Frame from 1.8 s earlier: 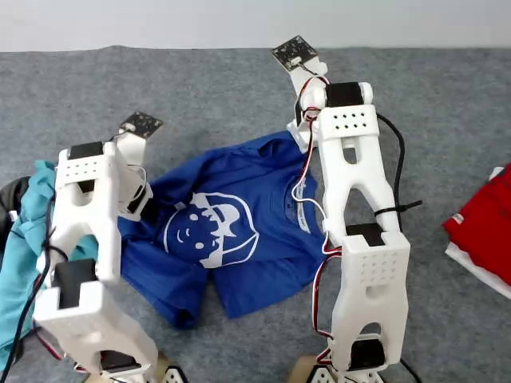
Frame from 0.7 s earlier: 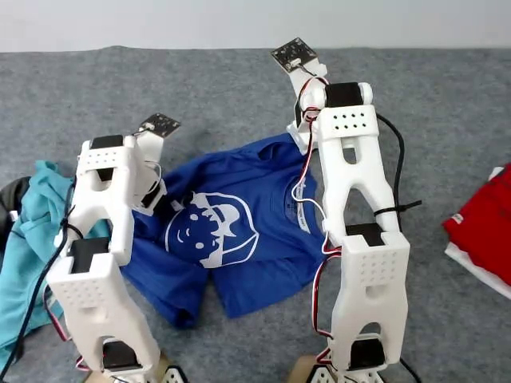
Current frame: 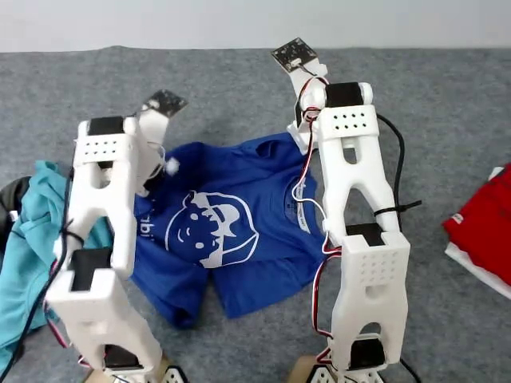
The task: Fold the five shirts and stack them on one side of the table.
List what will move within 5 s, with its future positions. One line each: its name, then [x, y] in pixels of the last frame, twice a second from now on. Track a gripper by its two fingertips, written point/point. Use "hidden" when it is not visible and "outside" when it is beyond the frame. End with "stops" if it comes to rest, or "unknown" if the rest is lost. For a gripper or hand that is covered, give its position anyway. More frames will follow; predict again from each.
blue printed T-shirt: [224, 225] [225, 226] [225, 225] [225, 225] [228, 206] [248, 152] [259, 128] [271, 184] [271, 190] [270, 195] [263, 195]
left gripper: [159, 185]/[154, 189] [170, 201]/[156, 202] [171, 197]/[159, 198] [169, 192]/[164, 195] [152, 161]/[146, 164] [117, 126]/[109, 128] [91, 94]/[77, 94] [44, 145]/[18, 126] [77, 149]/[60, 140] [108, 148]/[98, 148] [127, 130]/[119, 131]
right gripper: [296, 144]/[303, 143] [298, 144]/[306, 142] [299, 144]/[307, 142] [299, 144]/[307, 142] [309, 116]/[316, 114] [371, 46]/[381, 43] [411, 36]/[425, 34] [503, 140]/[509, 132] [450, 117]/[460, 112] [405, 98]/[418, 95] [396, 92]/[411, 89]

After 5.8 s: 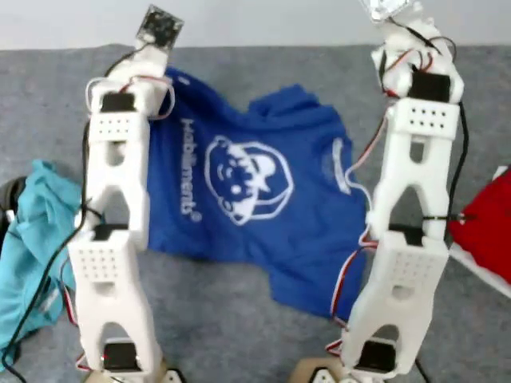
blue printed T-shirt: [252, 195] [252, 199] [252, 200] [252, 200] [254, 201] [256, 203] [256, 206] [256, 211] stops
left gripper: [157, 102]/[151, 104] [160, 124]/[154, 126] [164, 137]/[158, 139] [170, 144]/[164, 146] [174, 147]/[168, 150] [173, 150]/[167, 153] [158, 148]/[152, 151] [142, 151]/[136, 154] [154, 167]/[148, 170] [165, 183]/[160, 186] [172, 183]/[166, 187]
right gripper: [382, 82]/[401, 80] [340, 112]/[362, 107] [314, 130]/[337, 124] [312, 137]/[331, 131] [320, 134]/[332, 130] [332, 130]/[339, 128] [358, 119]/[366, 116] [367, 116]/[383, 112] [342, 127]/[360, 123] [316, 139]/[338, 134] [312, 150]/[326, 146]

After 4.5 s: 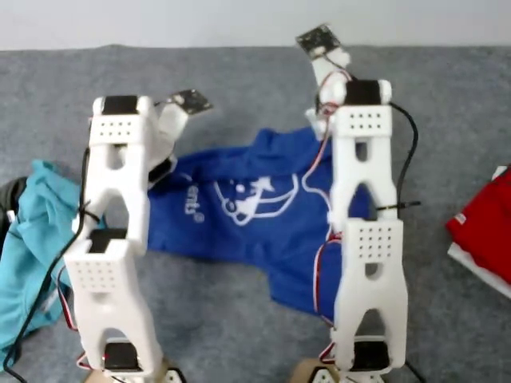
blue printed T-shirt: [256, 215] [256, 215] [258, 215] [257, 219] [256, 226] [255, 231] stops
left gripper: [165, 183]/[160, 186] [172, 183]/[166, 187] [179, 185]/[173, 189] [173, 177]/[168, 180] [153, 192]/[148, 195] [146, 206]/[140, 210] [143, 213]/[126, 217] [120, 206]/[102, 213] [129, 220]/[116, 225] [149, 239]/[140, 242] [181, 225]/[174, 227]
right gripper: [316, 139]/[338, 134] [312, 150]/[326, 146] [320, 152]/[328, 149] [330, 161]/[336, 159] [332, 183]/[338, 182] [331, 223]/[337, 222] [332, 230]/[345, 227] [336, 241]/[352, 235] [343, 241]/[359, 236] [351, 238]/[365, 235] [356, 230]/[370, 227]

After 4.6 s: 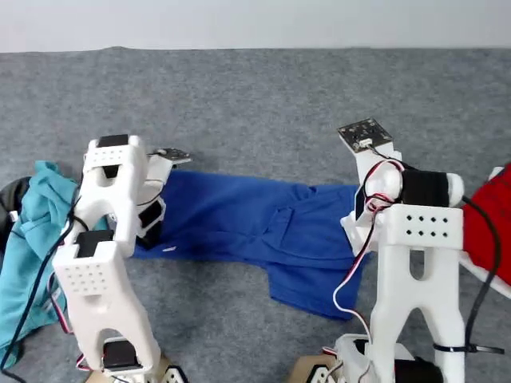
left gripper: [152, 243]/[145, 246] [188, 220]/[181, 222] [215, 214]/[208, 217] [234, 229]/[227, 232] [234, 238]/[228, 240] [236, 246]/[230, 247] [256, 252]/[250, 253] [263, 243]/[257, 244] [286, 264]/[281, 261] [302, 316]/[297, 298] [305, 330]/[299, 300]
right gripper: [353, 238]/[366, 235] [357, 228]/[370, 225] [353, 223]/[368, 221] [356, 231]/[370, 230] [369, 235]/[382, 234] [382, 235]/[393, 236] [384, 234]/[395, 234] [401, 233]/[413, 234] [425, 240]/[438, 239] [436, 249]/[448, 247] [436, 249]/[448, 247]

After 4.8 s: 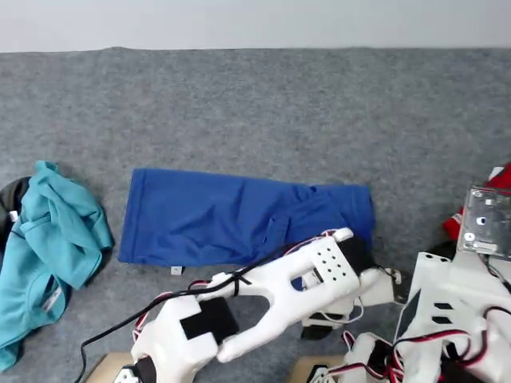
blue printed T-shirt: [255, 232] [255, 231] [254, 230] [251, 227] [246, 221] stops
left gripper: [303, 337]/[297, 302] [308, 321]/[302, 297] [313, 305]/[307, 292] [313, 282]/[309, 276] [308, 249]/[304, 244] [304, 236]/[299, 231] [301, 231]/[294, 225] [292, 232]/[282, 222] [282, 234]/[269, 220] [272, 236]/[255, 218] [274, 199]/[258, 192]

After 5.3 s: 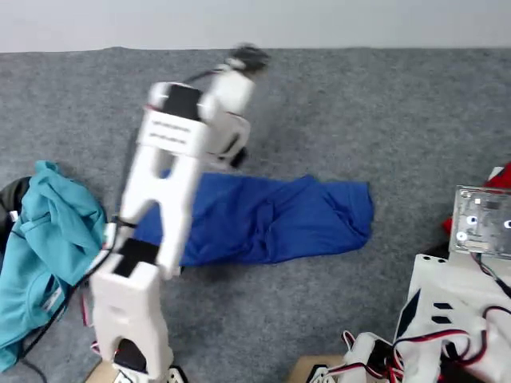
blue printed T-shirt: [244, 218] [244, 218] [244, 218] [244, 218] [244, 216] [245, 214] [260, 211] [289, 211] [304, 209] [310, 208] [312, 211]
left gripper: [236, 168]/[219, 164] [171, 191]/[139, 188] [147, 211]/[112, 207] [154, 224]/[124, 218] [152, 214]/[136, 212] [162, 197]/[156, 198] [208, 184]/[202, 185] [275, 188]/[270, 186] [324, 191]/[318, 187] [350, 201]/[337, 188] [351, 198]/[335, 183]

